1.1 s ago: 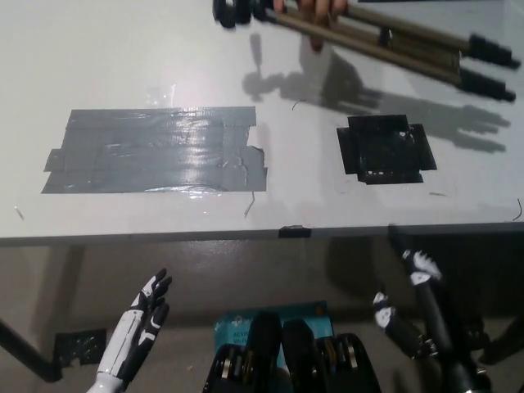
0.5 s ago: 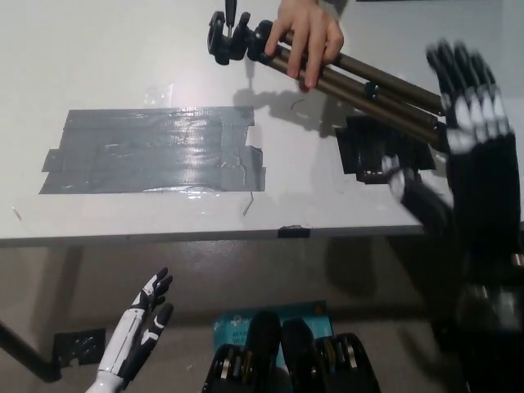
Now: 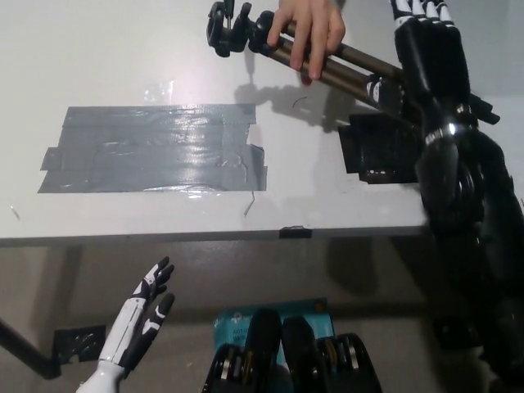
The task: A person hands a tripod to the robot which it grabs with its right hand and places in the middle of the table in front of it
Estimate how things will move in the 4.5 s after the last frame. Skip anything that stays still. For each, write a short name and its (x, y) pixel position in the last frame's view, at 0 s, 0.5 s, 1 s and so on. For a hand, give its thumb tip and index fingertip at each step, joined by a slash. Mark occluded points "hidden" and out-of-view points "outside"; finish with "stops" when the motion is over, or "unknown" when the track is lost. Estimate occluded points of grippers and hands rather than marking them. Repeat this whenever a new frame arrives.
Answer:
folded bronze and black tripod: (354, 71) (358, 63) (355, 62) (362, 73) (359, 66) (361, 81) (382, 123) (395, 125) stops
left robot hand: (171, 295)/(167, 258) (169, 292)/(167, 256) (173, 291)/(169, 255) (174, 294)/(170, 257) (176, 290)/(173, 254) (177, 289)/(175, 252) (179, 289)/(176, 251) (181, 288)/(178, 249) (183, 289)/(180, 252) (179, 287)/(180, 255)
right robot hand: (371, 79)/(390, 0) (351, 115)/(353, 9) (354, 106)/(348, 22) (374, 106)/(368, 52) (371, 95)/(376, 29) (369, 112)/(371, 34) (380, 156)/(371, 83) (381, 158)/(387, 86) (362, 154)/(370, 67) (348, 167)/(365, 48)
human hand: (306, 83)/(271, 43) (307, 74)/(270, 32) (306, 74)/(276, 31) (318, 89)/(299, 51) (330, 54)/(315, 32) outside outside outside outside outside

